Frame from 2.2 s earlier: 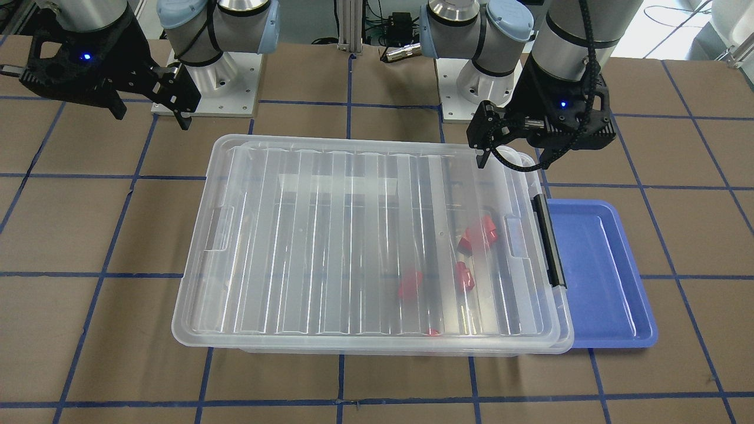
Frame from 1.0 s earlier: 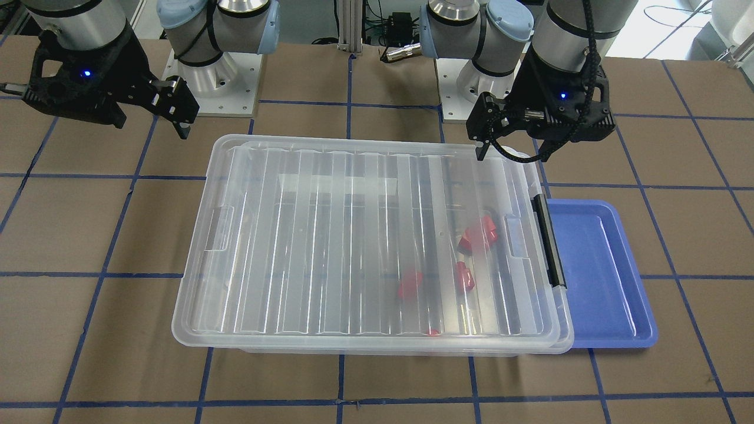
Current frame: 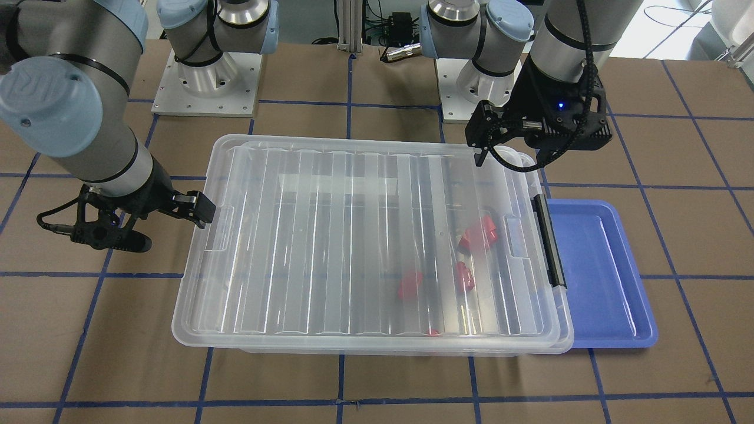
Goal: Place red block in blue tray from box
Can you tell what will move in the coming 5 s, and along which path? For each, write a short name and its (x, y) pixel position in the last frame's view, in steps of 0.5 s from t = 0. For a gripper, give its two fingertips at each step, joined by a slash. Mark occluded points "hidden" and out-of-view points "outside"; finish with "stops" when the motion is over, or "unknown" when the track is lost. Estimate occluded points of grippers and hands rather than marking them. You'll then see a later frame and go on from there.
clear plastic box lid: (368, 238) (365, 238) (363, 238) (349, 238) (324, 237) (295, 236) (267, 234) (254, 233) stops
robot's left gripper: (536, 164)/(479, 163) (536, 165)/(479, 164) (535, 165)/(478, 164) (529, 167)/(473, 165) (529, 170)/(473, 167) (523, 186)/(468, 184) (508, 218)/(456, 215) (498, 234)/(449, 229) (493, 246)/(447, 244) (490, 255)/(447, 256) (484, 259)/(443, 262)
robot's right gripper: (201, 221)/(148, 213) (206, 227)/(154, 219) (207, 234)/(155, 226) (194, 235)/(140, 229) (158, 236)/(103, 231) (125, 233)/(68, 232) (93, 230)/(34, 232) (80, 229)/(21, 231) (77, 229)/(18, 232) (65, 225)/(3, 226) (49, 170)/outside

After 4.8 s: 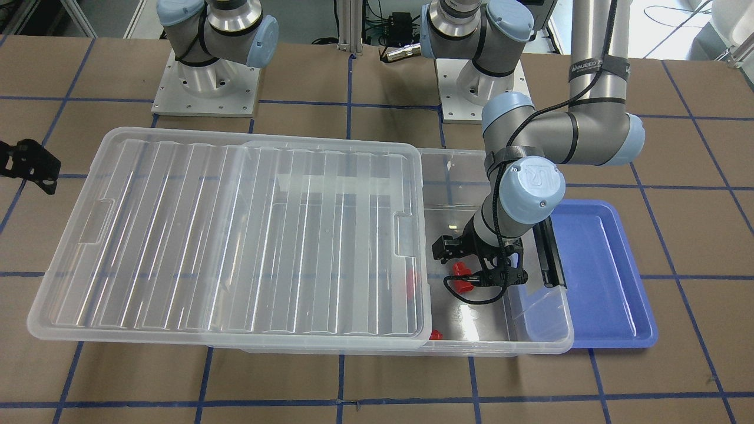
red block: (463, 277) (463, 277) (470, 280) (477, 284) (505, 250) (540, 257) (577, 270) (594, 281) (574, 287) stops
robot's left gripper: (486, 256)/(444, 259) (483, 266)/(442, 269) (474, 278)/(450, 279) (480, 284)/(464, 284) (504, 249)/(485, 248) (592, 238)/(574, 235) (612, 264)/(596, 259) (598, 280)/(582, 275) (618, 281)/(581, 271) (635, 264)/(590, 255) (618, 235)/(568, 229)
robot's right gripper: (51, 190)/outside (71, 146)/outside (98, 148)/(28, 147) (100, 149)/(30, 148) (100, 149)/(30, 149) (99, 150)/(29, 149) (86, 159)/(18, 157) (54, 206)/outside (39, 212)/outside (58, 212)/(1, 212) (69, 219)/(13, 220)

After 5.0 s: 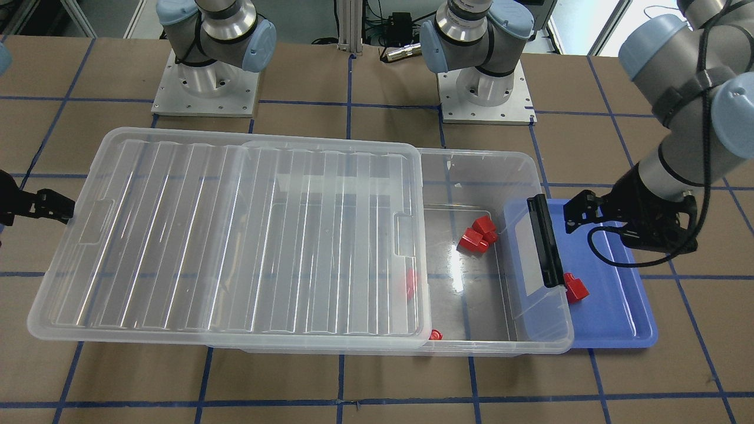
clear plastic box lid: (250, 233) (270, 234) (290, 235) (318, 236) (348, 237) (369, 238) stops
robot's left gripper: (619, 237)/(570, 230) (571, 203)/(518, 200) (553, 172)/(498, 171) (554, 152)/(498, 151) (550, 145)/(494, 144) (547, 152)/(489, 149) (544, 156)/(486, 153) stops
robot's right gripper: (69, 219)/(13, 219) (83, 224)/(29, 225) (110, 231)/(57, 228) (147, 238)/(95, 233) (178, 241)/(128, 235) (196, 242)/(147, 235) (181, 234)/(128, 227) (170, 165)/(111, 157) (176, 138)/(119, 131) stops

